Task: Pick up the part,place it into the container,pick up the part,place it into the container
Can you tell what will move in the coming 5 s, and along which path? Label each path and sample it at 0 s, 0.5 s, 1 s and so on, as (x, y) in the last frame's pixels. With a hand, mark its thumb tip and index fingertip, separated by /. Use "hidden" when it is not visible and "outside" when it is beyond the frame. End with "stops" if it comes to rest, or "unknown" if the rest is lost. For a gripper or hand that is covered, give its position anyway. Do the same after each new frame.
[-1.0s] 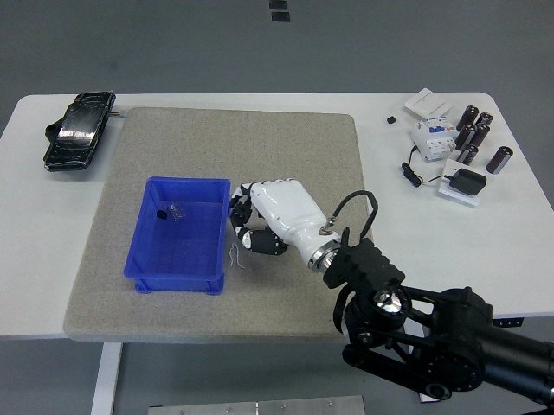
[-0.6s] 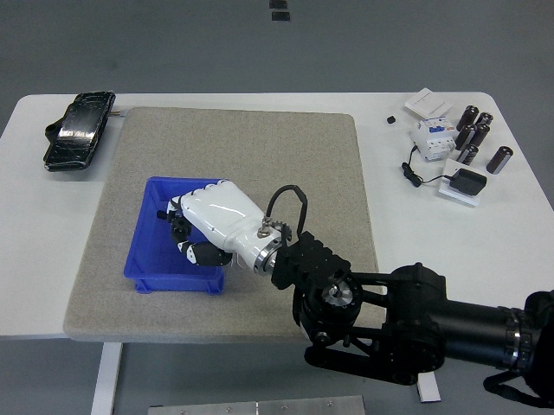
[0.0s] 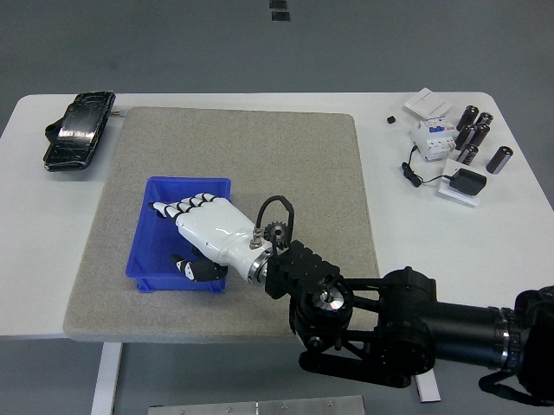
large black gear: (277, 235) (277, 235) (277, 235) (276, 237) (274, 238) (275, 239) (262, 224) (188, 220) (175, 250) (169, 261) (168, 261)
white and black robot hand: (173, 258)/(151, 205) (219, 217)/(213, 170) (274, 246)/(268, 203) (268, 258)/(265, 224) (263, 254)/(261, 226) (267, 254)/(261, 229) (253, 237)/(249, 210) (182, 239)/(171, 207) (177, 259)/(163, 222) (217, 238)/(202, 200) (315, 194)/(302, 168)

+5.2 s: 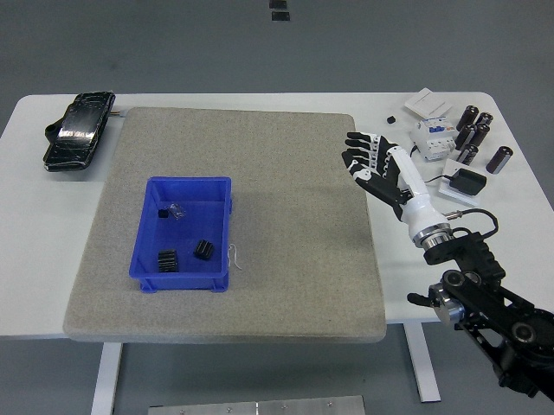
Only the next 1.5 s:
white and black robot hand: (354, 176)/(342, 155) (447, 148)/(412, 144) (457, 141)/(420, 138) (458, 138)/(420, 136)

